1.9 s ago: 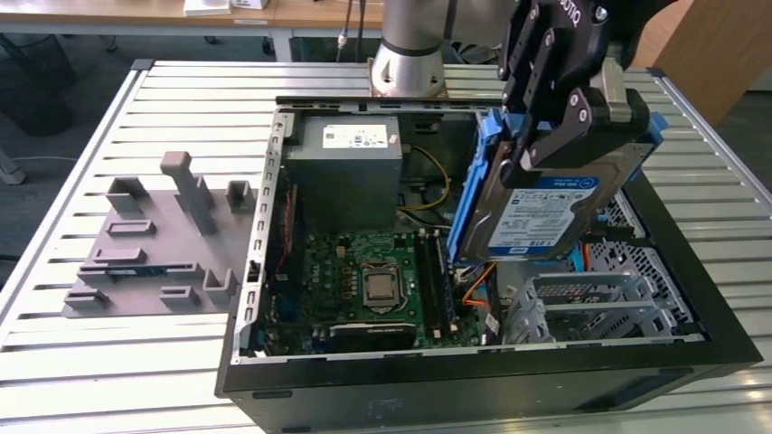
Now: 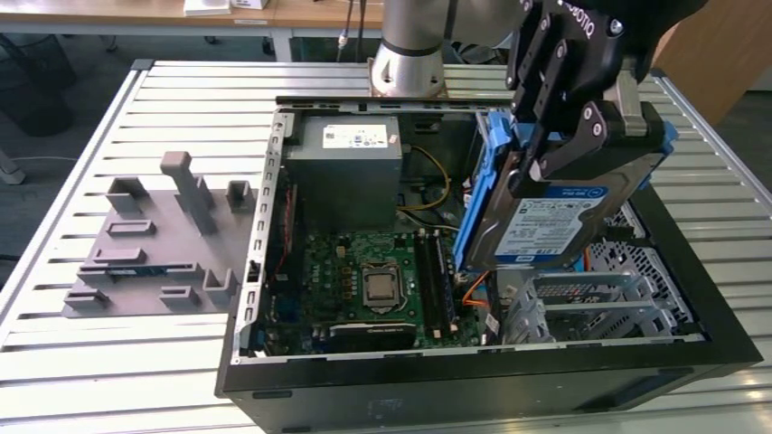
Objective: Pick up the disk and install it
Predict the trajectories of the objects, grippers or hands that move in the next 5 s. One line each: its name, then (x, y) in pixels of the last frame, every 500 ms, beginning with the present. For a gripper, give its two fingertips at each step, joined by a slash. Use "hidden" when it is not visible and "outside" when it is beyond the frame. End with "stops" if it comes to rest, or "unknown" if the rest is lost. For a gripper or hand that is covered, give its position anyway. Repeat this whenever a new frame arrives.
hard disk in blue caddy: (561, 200) (562, 202) (562, 203) (566, 207) (579, 212) (589, 215) (599, 219) (610, 221) (623, 222) (630, 223) (635, 223)
gripper: (515, 162)/(525, 190) (516, 164)/(526, 192) (516, 165)/(526, 193) (518, 169)/(529, 198) (533, 172)/(544, 201) (552, 173)/(564, 202) (558, 179)/(571, 208) (570, 180)/(583, 209) (585, 181)/(599, 210) (592, 182)/(606, 210) (596, 182)/(610, 210)

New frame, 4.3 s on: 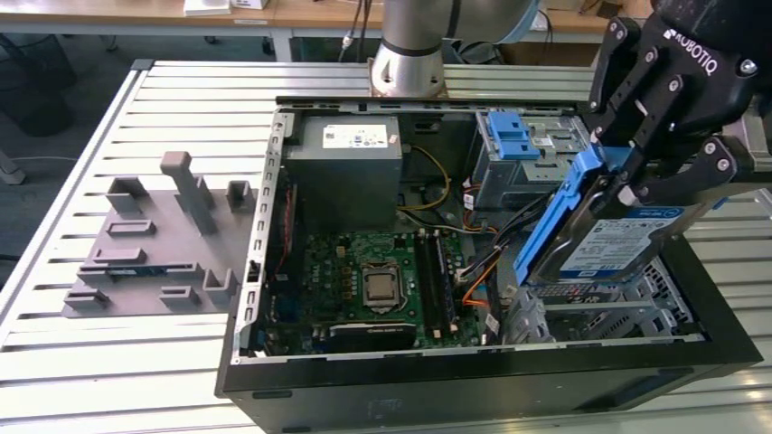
hard disk in blue caddy: (630, 223) (633, 223) (638, 223) (643, 224) (647, 225) (649, 227) (651, 231) (651, 234) (650, 237) stops
gripper: (591, 181)/(606, 210) (593, 182)/(607, 210) (601, 182)/(616, 211) (609, 183)/(624, 211) (613, 184)/(628, 213) (615, 187)/(631, 215) (617, 190)/(632, 219) (617, 193)/(633, 222) (617, 196)/(633, 225) stops

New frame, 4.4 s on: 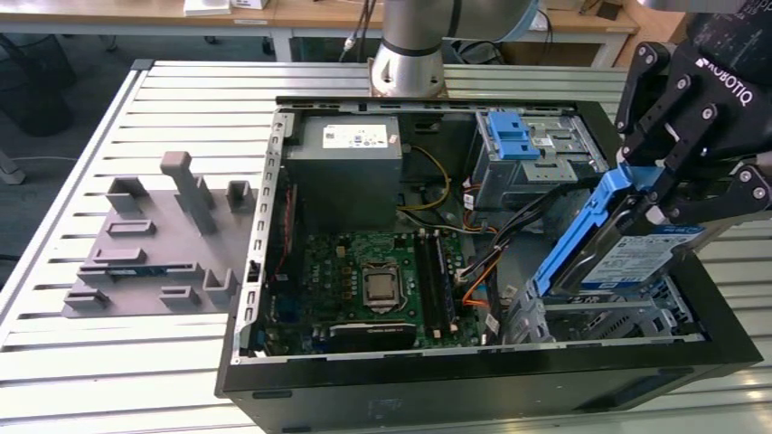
hard disk in blue caddy: (649, 239) (647, 241) (646, 243) (644, 245) (642, 248) (639, 251) (636, 254) stops
gripper: (617, 198)/(632, 227) (615, 200)/(631, 229) (614, 203)/(629, 232) (612, 206)/(627, 234) (609, 209)/(624, 238) (606, 214)/(620, 242) (603, 218)/(617, 246) (601, 220)/(615, 248) stops

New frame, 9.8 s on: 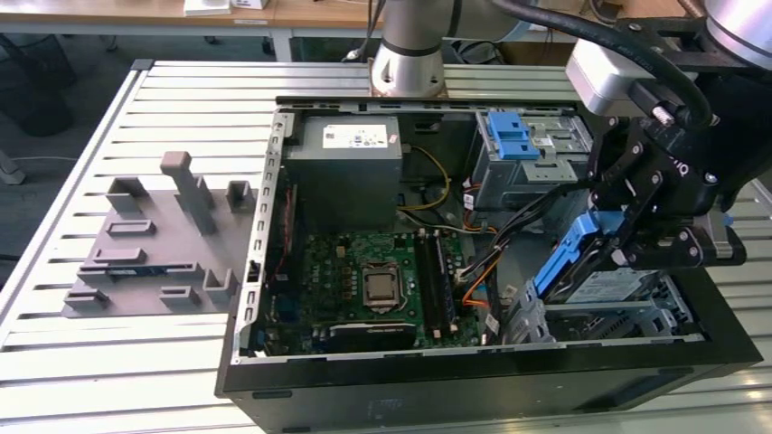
hard disk in blue caddy: (624, 266) (622, 267) (621, 268) (620, 269) (619, 270) (618, 271) (617, 272) (607, 281) (595, 291) (584, 301) (579, 305)
gripper: (590, 235)/(602, 263) (589, 237)/(601, 264) (588, 238)/(600, 266) (586, 240)/(599, 268) (585, 242)/(597, 269) (584, 243)/(596, 271) (582, 245)/(594, 273) (581, 247)/(593, 275) (580, 245)/(594, 277) (579, 245)/(593, 279) (580, 257)/(587, 274)

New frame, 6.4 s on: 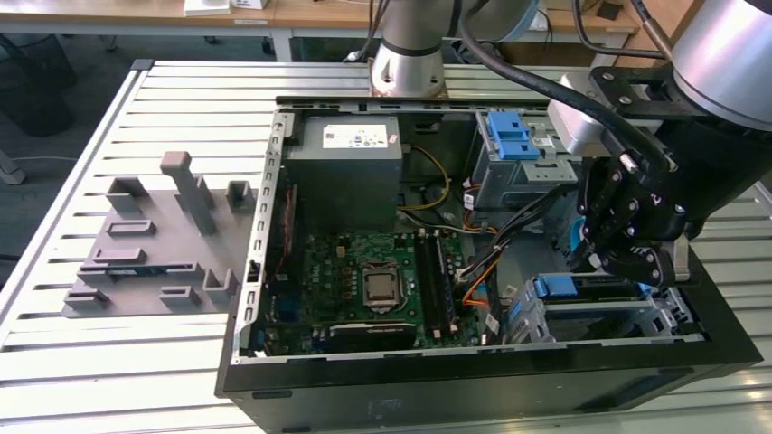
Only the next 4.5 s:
gripper: (582, 266)/(583, 266) (582, 266)/(583, 266) (587, 265)/(587, 266) (597, 265)/(597, 266) (607, 264)/(607, 265) (614, 263)/(615, 264) (620, 262)/(620, 262) (627, 259)/(627, 259) (629, 256)/(629, 256) (630, 253)/(630, 254)

